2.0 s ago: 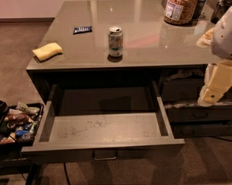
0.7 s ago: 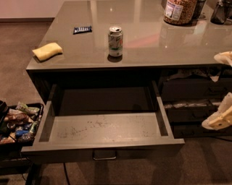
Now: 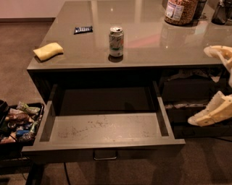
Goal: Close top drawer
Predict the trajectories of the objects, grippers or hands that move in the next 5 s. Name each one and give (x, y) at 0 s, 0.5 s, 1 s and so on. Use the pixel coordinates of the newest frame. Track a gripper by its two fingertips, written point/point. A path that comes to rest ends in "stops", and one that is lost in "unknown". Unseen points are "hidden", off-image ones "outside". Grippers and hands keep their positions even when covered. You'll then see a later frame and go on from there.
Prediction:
robot gripper: (205, 50)/(189, 121) (201, 50)/(189, 122) (193, 60)/(184, 130) (183, 75)/(176, 143) (179, 80)/(174, 147) (174, 81)/(172, 148) (165, 90)/(169, 157) (160, 103)/(162, 168) (159, 115)/(154, 177) (156, 124)/(150, 182) (154, 130)/(148, 182)

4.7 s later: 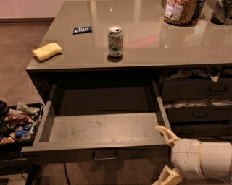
robot gripper: (156, 128)/(151, 184) (153, 131)/(147, 181) (150, 142)/(145, 168) (146, 151)/(145, 156) (145, 152)/(145, 154) (142, 148)/(141, 150) (139, 150)/(139, 153) (139, 154)/(138, 157) (140, 159)/(140, 162) (139, 159)/(138, 162) (137, 158)/(137, 161)

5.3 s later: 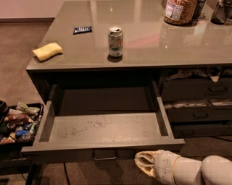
dark gray top drawer: (104, 121) (104, 121) (104, 120) (104, 118) (104, 116) (104, 115) (104, 113) (104, 109) (104, 107) (104, 104) (104, 104)
robot gripper: (136, 157)/(135, 160) (133, 155)/(133, 158) (132, 153)/(131, 155) (131, 148)/(131, 150) (133, 143)/(132, 146) (133, 142)/(132, 144) (132, 137)/(132, 140) (131, 129)/(131, 132) (129, 124)/(129, 126) (128, 122)/(127, 125) (128, 122)/(128, 125)

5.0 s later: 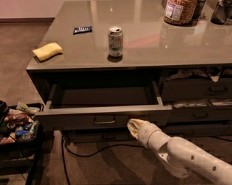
dark gray top drawer: (104, 104) (104, 102) (104, 100) (104, 97) (104, 95) (104, 95) (104, 94) (104, 93) stops
robot gripper: (128, 122)/(128, 125) (132, 116)/(132, 118) (134, 109)/(133, 112) (129, 106)/(128, 109) (129, 103)/(129, 106) (130, 103)/(129, 105) (131, 100)/(130, 103) (132, 95)/(131, 98) (132, 93)/(131, 95) (131, 93)/(130, 95) (132, 96)/(131, 98)

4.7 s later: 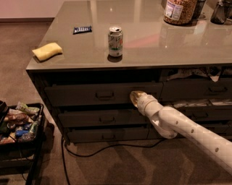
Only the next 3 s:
robot gripper: (131, 93)/(130, 95) (132, 97)/(132, 99) (137, 104)/(137, 107) (144, 114)/(144, 116) (151, 119)/(150, 121) (157, 122)/(156, 124) (162, 125)/(162, 127)

